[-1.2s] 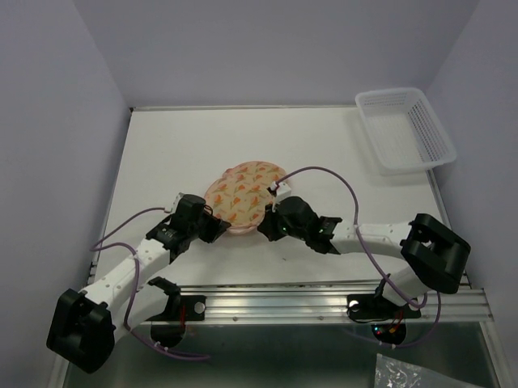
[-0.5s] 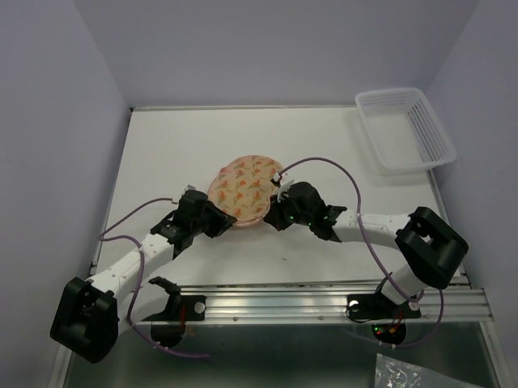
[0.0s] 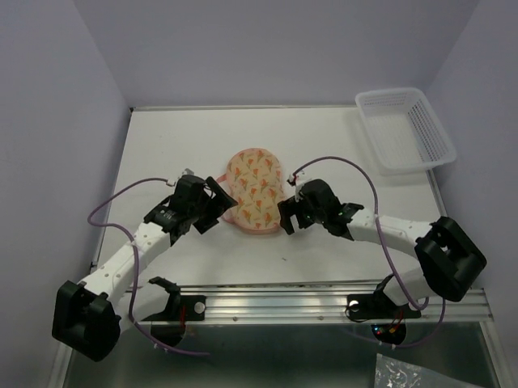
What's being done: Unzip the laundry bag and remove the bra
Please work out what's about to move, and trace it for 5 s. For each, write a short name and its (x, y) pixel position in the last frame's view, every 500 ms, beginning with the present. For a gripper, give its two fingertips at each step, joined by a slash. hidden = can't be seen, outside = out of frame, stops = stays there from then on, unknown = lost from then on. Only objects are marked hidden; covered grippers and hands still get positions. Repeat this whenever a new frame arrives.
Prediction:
pink patterned mesh laundry bag: (253, 192) (253, 192) (253, 191) (252, 193) (259, 194) (277, 191) (282, 192) stops
yellow bra: hidden hidden hidden hidden (255, 194) (258, 193) (258, 193) (258, 193) (259, 191) (289, 163) (348, 124)
robot's left gripper: (217, 220)/(235, 202) (188, 224)/(202, 203) (183, 230)/(198, 209) (183, 229)/(198, 209) (185, 226)/(200, 205) (195, 216)/(212, 198) (199, 214)/(218, 197) (215, 212)/(231, 201) (226, 208)/(226, 208) (226, 208)/(226, 208) (221, 206)/(221, 206)
robot's right gripper: (280, 223)/(301, 210) (246, 225)/(258, 199) (242, 225)/(248, 207) (239, 214)/(239, 214) (290, 183)/(290, 183) (331, 195)/(339, 198) (301, 171)/(327, 172) (254, 186)/(278, 179) (260, 191)/(271, 188) (271, 171)/(271, 171) (371, 112)/(371, 112)

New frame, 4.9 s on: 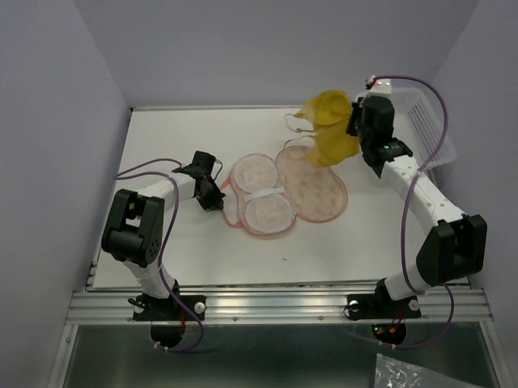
pink patterned mesh laundry bag: (285, 191) (285, 191) (283, 191) (283, 191) (283, 191) (283, 191) (285, 189) (288, 184) (272, 189) (266, 191) (266, 191)
yellow bra: (329, 128) (412, 114) (400, 142) stops
robot's left gripper: (222, 207)/(222, 207) (219, 204)/(219, 204) (218, 199)/(218, 199) (202, 201)/(223, 188) (178, 182)/(200, 164) (177, 192)/(198, 175) (177, 194)/(199, 177) (178, 194)/(200, 177) (176, 194)/(198, 178) stops
robot's right gripper: (354, 115)/(354, 115) (420, 87)/(420, 87) (404, 102)/(430, 111) (358, 100)/(389, 102) (333, 174)/(357, 177) (338, 194)/(352, 197) (346, 192)/(346, 192) (347, 165)/(347, 165) (293, 177)/(293, 177) (252, 222)/(269, 201) (302, 173)/(328, 171)

